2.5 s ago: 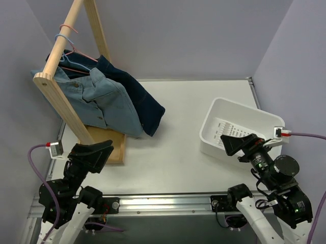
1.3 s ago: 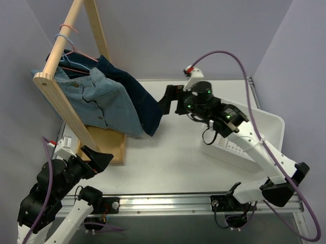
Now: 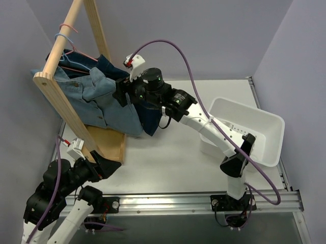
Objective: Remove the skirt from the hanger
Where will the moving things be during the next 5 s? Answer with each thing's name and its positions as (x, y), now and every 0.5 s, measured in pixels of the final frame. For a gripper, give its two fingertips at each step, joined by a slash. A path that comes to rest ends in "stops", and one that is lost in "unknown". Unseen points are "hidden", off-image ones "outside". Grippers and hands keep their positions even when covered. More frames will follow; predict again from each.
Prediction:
light blue denim skirt: (94, 102) (94, 102) (94, 102) (91, 101) (91, 103) (90, 106) (90, 113) (98, 124) (112, 131) (138, 140) (165, 149)
blue wire hanger: (74, 73) (74, 73) (74, 73) (74, 71) (72, 72) (68, 79) (68, 91) (80, 105) (97, 116) (125, 125) (148, 128)
robot's left gripper: (109, 166)/(120, 163) (110, 168)/(122, 165) (112, 167)/(123, 164) (113, 167)/(124, 165) (114, 168)/(125, 165) (115, 168)/(126, 165) (116, 168)/(126, 165) (116, 165)/(127, 162) (118, 154)/(129, 152) (123, 130)/(134, 129) (125, 112)/(137, 112)
robot's right gripper: (114, 95)/(125, 87) (112, 97)/(119, 91) (112, 88)/(114, 86) (109, 91)/(110, 91) (106, 93)/(106, 93) (99, 92)/(99, 92) (90, 98)/(90, 98) (101, 110)/(101, 110) (121, 115)/(121, 115) (150, 128)/(150, 128) (175, 134)/(175, 134)

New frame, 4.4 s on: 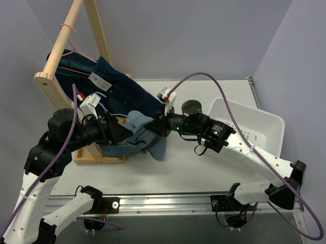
light blue denim skirt: (133, 139) (164, 148) (173, 153) (172, 153) (170, 152) (170, 152) (164, 152) (161, 153) stops
blue wire hanger: (121, 124) (146, 128) (156, 130) (156, 130) (154, 128) (154, 128) (150, 130) (146, 133) stops
robot's left gripper: (122, 133)/(133, 132) (125, 114)/(138, 113) (124, 110)/(137, 110) (132, 109)/(144, 109) (136, 106)/(145, 106) (146, 103)/(147, 103) (145, 105)/(146, 105) (143, 110)/(143, 110) stops
robot's right gripper: (146, 126)/(146, 126) (173, 133)/(173, 133) (183, 136)/(183, 136) (181, 136)/(182, 136) (181, 135)/(181, 135) (180, 135)/(180, 135) (175, 132)/(186, 127) (163, 125)/(178, 119) (162, 127)/(172, 123) (160, 130)/(164, 128) (164, 130)/(164, 130)

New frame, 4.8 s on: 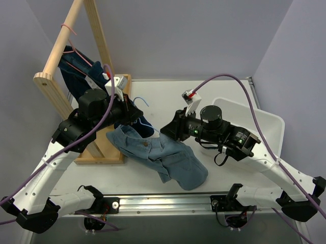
light blue denim skirt: (160, 156) (160, 154) (160, 152) (159, 150) (153, 156) (144, 161) (139, 163) (140, 165) (153, 160) (182, 139) (203, 122)
blue wire hanger: (145, 134) (145, 131) (145, 128) (143, 125) (141, 113) (142, 111) (144, 106) (146, 102) (139, 122) (132, 141) (133, 151)
robot's left gripper: (142, 112)/(142, 112) (141, 109)/(141, 109) (140, 105)/(140, 105) (136, 104)/(136, 104) (126, 94)/(126, 94) (127, 93)/(127, 93) (130, 85)/(130, 85) (131, 75)/(132, 75) (131, 92)/(131, 92) (127, 114)/(128, 114) (135, 127)/(136, 128)
robot's right gripper: (162, 130)/(164, 129) (171, 133)/(171, 133) (186, 135)/(186, 135) (196, 139)/(196, 139) (204, 146)/(204, 146) (190, 144)/(190, 144) (178, 143)/(178, 143) (175, 142)/(175, 142) (175, 124)/(176, 124) (194, 92)/(194, 92) (230, 60)/(230, 60)

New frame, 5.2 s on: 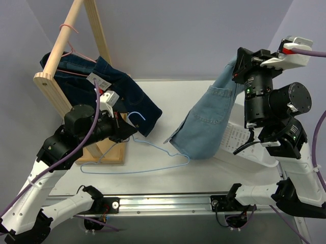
light blue denim skirt: (211, 116) (233, 105) (255, 112) (272, 122) (272, 134) (230, 133) (238, 136) (252, 123) (250, 128) (238, 135) (238, 136)
blue wire hanger: (134, 154) (138, 157) (147, 162) (155, 169) (155, 164) (154, 166) (158, 166) (153, 179) (154, 179) (156, 178) (155, 173)
robot's left gripper: (136, 129)/(136, 129) (141, 133)/(141, 133) (150, 138)/(151, 138) (161, 144)/(162, 144) (162, 140)/(162, 140) (161, 141)/(161, 141) (165, 140)/(165, 140) (157, 152)/(158, 153) (160, 154)/(160, 154) (163, 153)/(163, 153) (162, 147)/(162, 147)
robot's right gripper: (242, 48)/(242, 48) (282, 40)/(282, 40) (313, 45)/(313, 45) outside (289, 60)/(289, 60) (259, 80)/(259, 80) (285, 107)/(285, 107) (294, 61)/(294, 61) (267, 86)/(267, 86) (244, 126)/(244, 126) (221, 123)/(241, 132)

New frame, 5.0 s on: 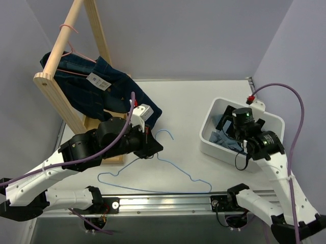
blue wire hanger: (155, 173) (151, 159) (144, 145) (145, 146) (147, 147) (149, 149) (154, 155) (157, 145) (144, 132) (122, 123) (102, 97)
robot's left gripper: (162, 147)/(162, 147) (158, 134)/(158, 134) (149, 118)/(150, 118) (151, 120)/(151, 120) (151, 120)/(151, 120) (146, 119)/(157, 123) (141, 118)/(158, 123) (131, 120)/(149, 125) (132, 145)/(143, 150) (136, 166)/(136, 166) (135, 170)/(135, 170)
robot's right gripper: (221, 123)/(241, 132) (202, 131)/(216, 130) (197, 154)/(202, 148) (196, 152)/(198, 149) (195, 156)/(195, 156) (197, 159)/(197, 159) (199, 162)/(199, 162) (199, 156)/(199, 156) (189, 131)/(189, 131) (155, 125)/(155, 125) (134, 99)/(134, 99)

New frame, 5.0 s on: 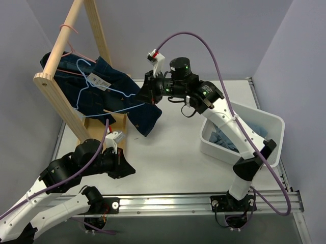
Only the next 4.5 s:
blue wire hanger: (102, 97) (85, 101) (63, 101) (53, 98) (51, 89) (65, 93) (76, 98) (74, 98) (75, 101) (73, 97)
robot's left gripper: (135, 170)/(135, 170) (135, 174)/(135, 174) (136, 175)/(136, 175) (137, 175)/(137, 175) (138, 174)/(138, 174) (139, 174)/(139, 174) (139, 173)/(139, 173) (140, 172)/(140, 172) (142, 174)/(142, 174) (144, 176)/(144, 176)
robot's right gripper: (134, 99)/(134, 99) (116, 98)/(116, 98) (98, 102)/(98, 102) (95, 98)/(95, 98) (99, 88)/(99, 88) (113, 93)/(113, 93) (122, 104)/(122, 104) (118, 108)/(125, 100) (126, 84)/(139, 74) (119, 84)/(129, 72)

